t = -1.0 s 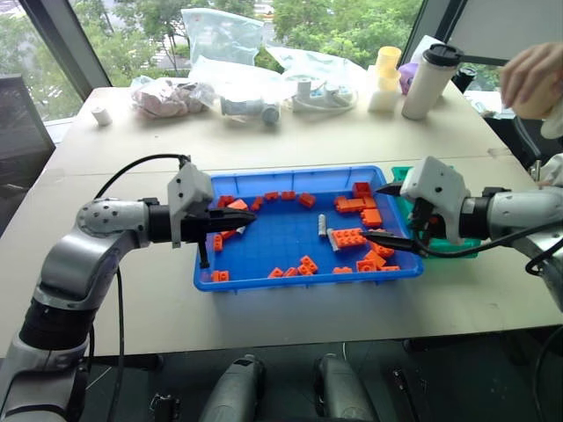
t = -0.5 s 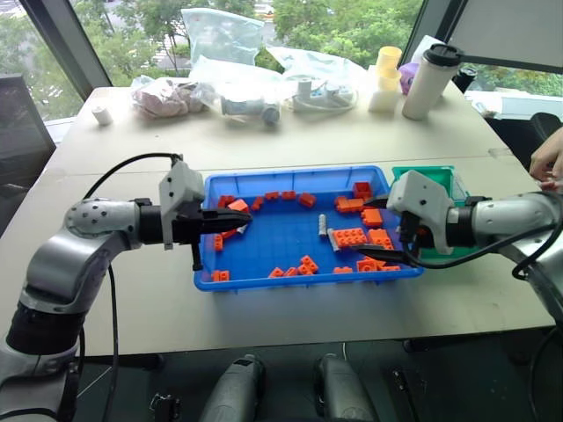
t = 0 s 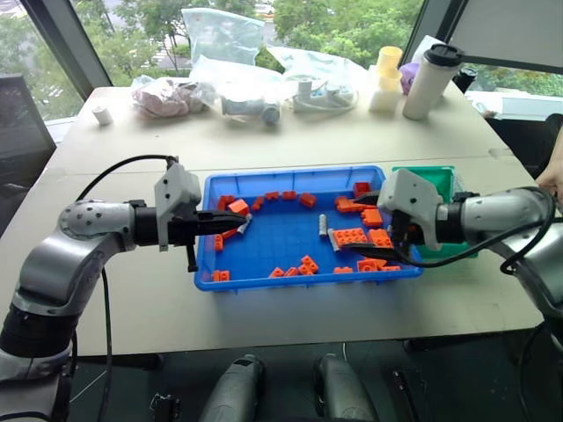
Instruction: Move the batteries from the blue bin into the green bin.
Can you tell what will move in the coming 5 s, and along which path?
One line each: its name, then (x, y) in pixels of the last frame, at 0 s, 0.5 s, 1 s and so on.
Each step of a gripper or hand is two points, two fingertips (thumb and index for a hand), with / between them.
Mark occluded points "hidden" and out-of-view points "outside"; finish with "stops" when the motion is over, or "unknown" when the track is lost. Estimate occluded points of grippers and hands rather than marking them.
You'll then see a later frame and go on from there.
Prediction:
gray battery: (245, 224) (238, 224) (235, 225) (230, 227) (256, 221) (386, 194) (415, 233) hidden hidden hidden hidden
gray battery: (322, 225) (318, 225) hidden hidden (312, 224) (314, 224) (314, 224) (314, 224) (314, 225) (330, 215) (408, 165)
blue bin: (303, 229) (297, 229) (294, 229) (289, 229) (292, 228) (296, 228) (296, 228) (296, 228) (296, 228) (296, 228) (301, 228)
left gripper: (246, 218)/(246, 221) (213, 187)/(213, 191) (200, 189)/(200, 193) (201, 191)/(201, 194) (212, 189)/(212, 193) (251, 202)/(251, 205) (262, 203)/(262, 206) (259, 202)/(259, 205) (251, 202)/(251, 206) (252, 202)/(252, 206) (260, 204)/(260, 207)
right gripper: (353, 200)/(342, 246) (268, 197)/(252, 236) (236, 210)/(226, 242) (228, 215)/(221, 243) (254, 210)/(249, 231) (398, 170)/(377, 196) (407, 194)/(385, 227) (336, 205)/(323, 242) (318, 213)/(311, 245) (330, 203)/(323, 228) (411, 154)/(391, 179)
human hand: (555, 200)/(543, 198) (549, 204)/(538, 198) (541, 190)/(531, 187) (530, 186)/(521, 183) (537, 187)/(527, 185) outside (541, 191)/(531, 187) (539, 189)/(530, 186) (541, 190)/(531, 186) (541, 191)/(531, 186) outside

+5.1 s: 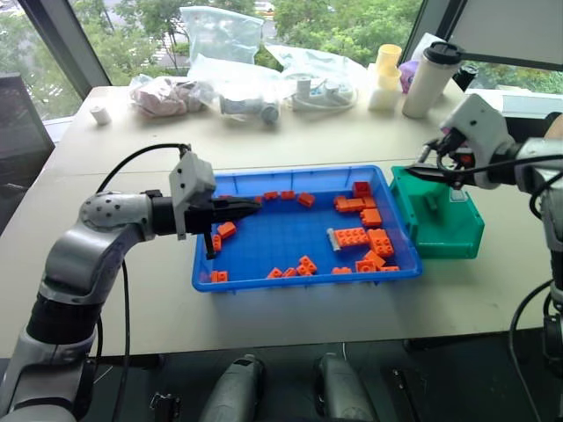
gray battery: (424, 155) (418, 227) hidden hidden hidden hidden hidden hidden hidden hidden hidden
gray battery: (333, 239) (327, 238) (328, 238) (330, 243) (333, 249) (336, 253) (336, 257) (336, 258) (335, 258) (331, 254) (328, 253)
right gripper: (428, 144)/(405, 170) (419, 195)/(395, 222) (329, 206)/(318, 241) (322, 212)/(314, 238) (317, 217)/(312, 231) (322, 220)/(320, 230) (333, 232)/(334, 262) (332, 236)/(341, 274) (323, 234)/(343, 269) (321, 236)/(339, 266) (319, 240)/(337, 264)

